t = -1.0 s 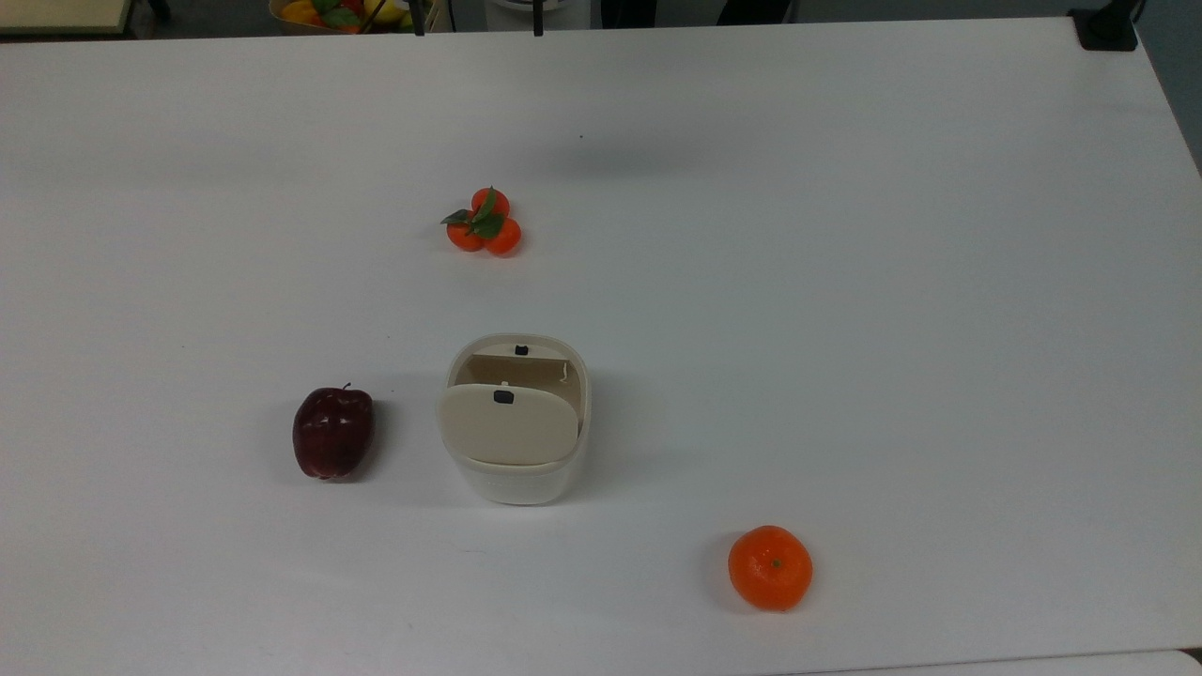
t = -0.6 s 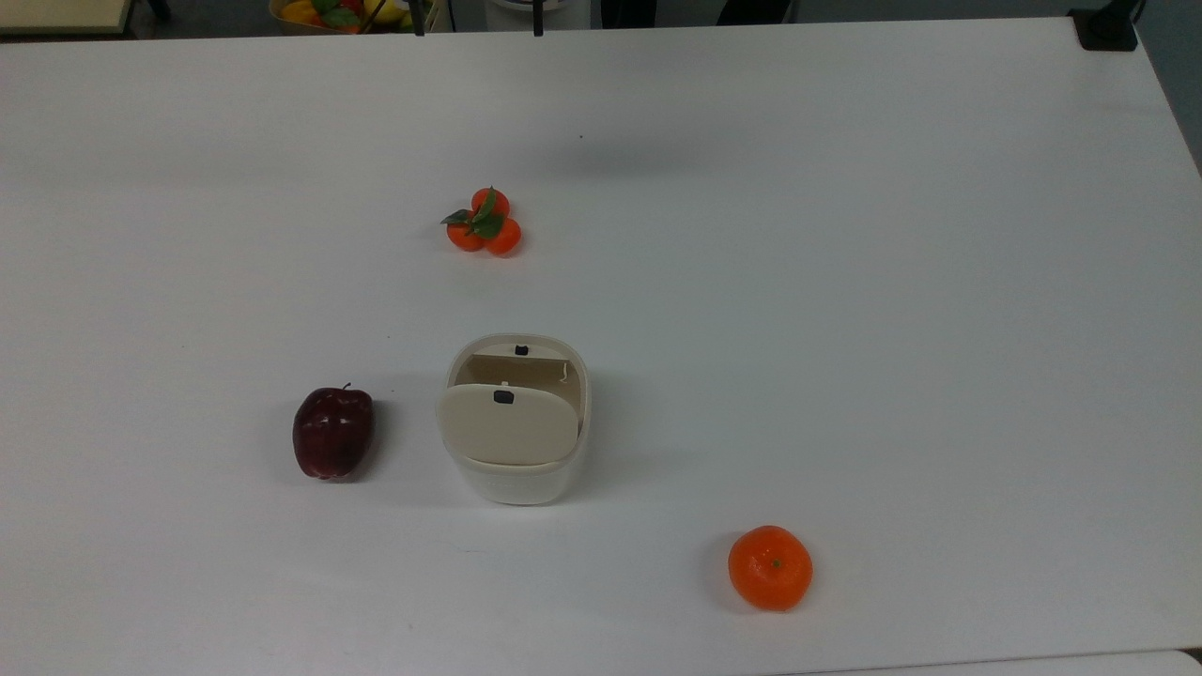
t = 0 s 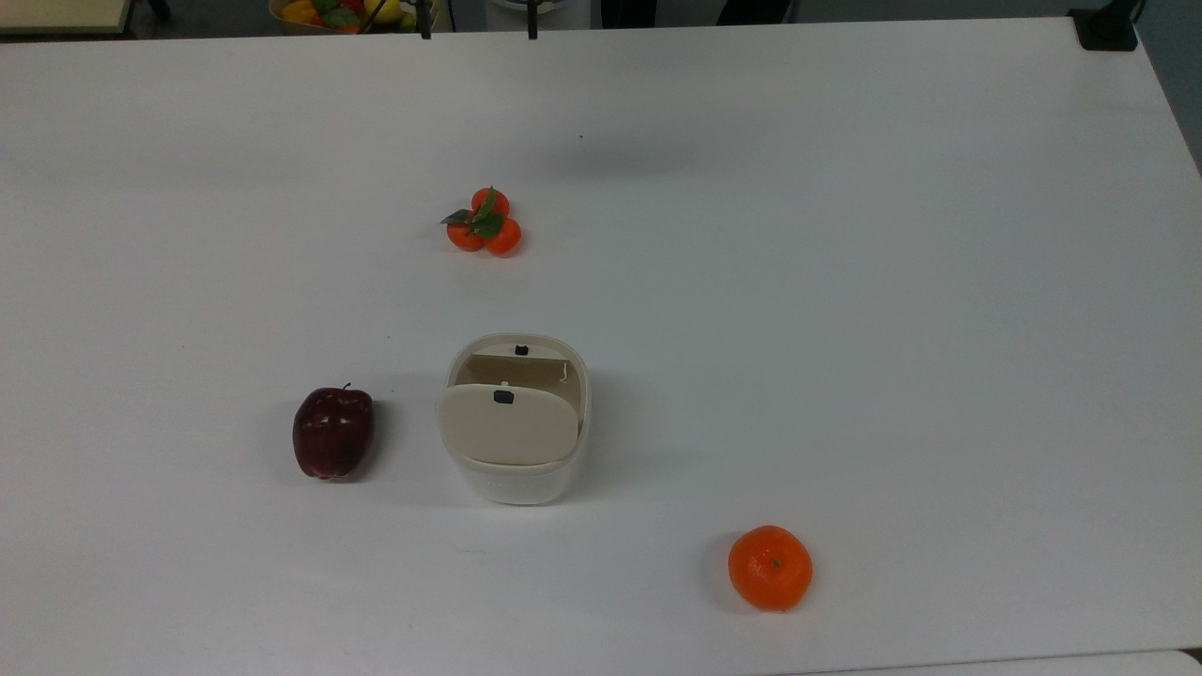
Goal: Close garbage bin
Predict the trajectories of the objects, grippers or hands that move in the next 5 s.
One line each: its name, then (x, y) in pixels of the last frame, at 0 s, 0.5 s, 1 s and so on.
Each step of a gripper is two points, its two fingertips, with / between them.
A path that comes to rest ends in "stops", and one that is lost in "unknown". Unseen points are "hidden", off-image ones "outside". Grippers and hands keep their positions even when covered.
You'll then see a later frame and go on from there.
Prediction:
cream garbage bin lid: (509, 424) (509, 424) (509, 424) (509, 424) (509, 424) (509, 424) (509, 422) (511, 403) stops
gripper: (431, 36)/(528, 36) (478, 45)/(484, 45) (480, 71)/(481, 71) (477, 188)/(478, 189) (463, 326)/(464, 326) (468, 393)/(469, 393) (482, 418)/(483, 418) (516, 383)/(517, 383) (519, 362)/(520, 362) stops

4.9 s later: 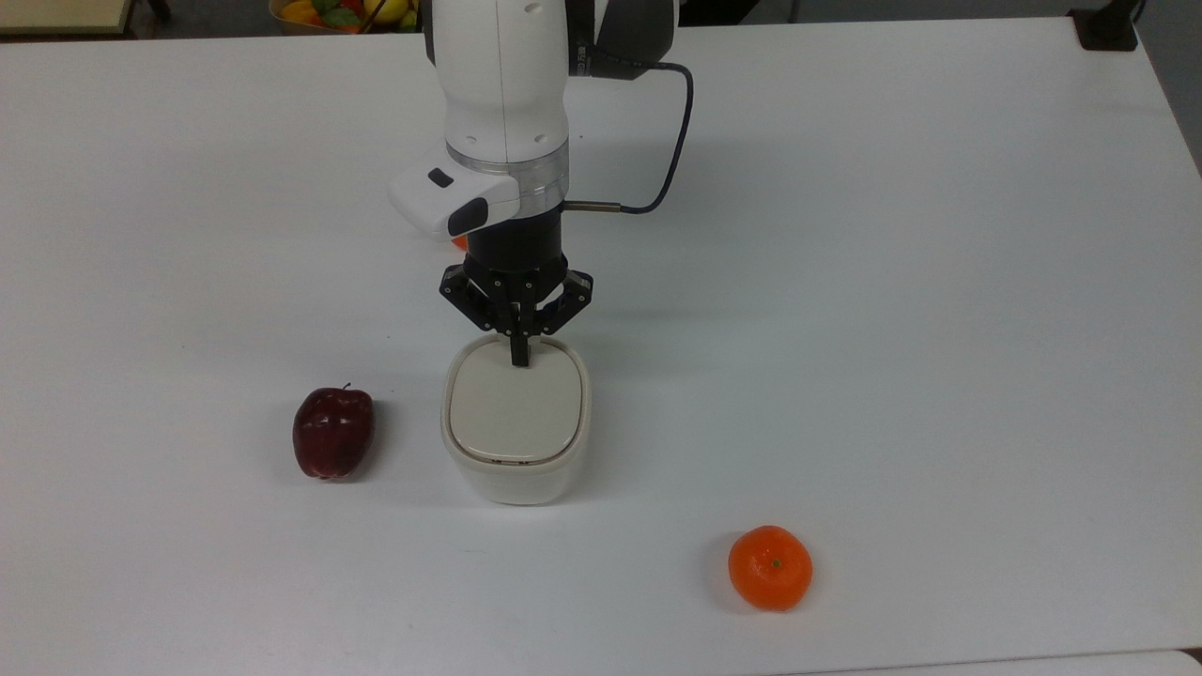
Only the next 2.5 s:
gripper: (522, 363)/(523, 363) (522, 363)/(523, 363) (516, 294)/(517, 294) (515, 106)/(516, 106) (492, 37)/(525, 39) (429, 19)/(535, 29)

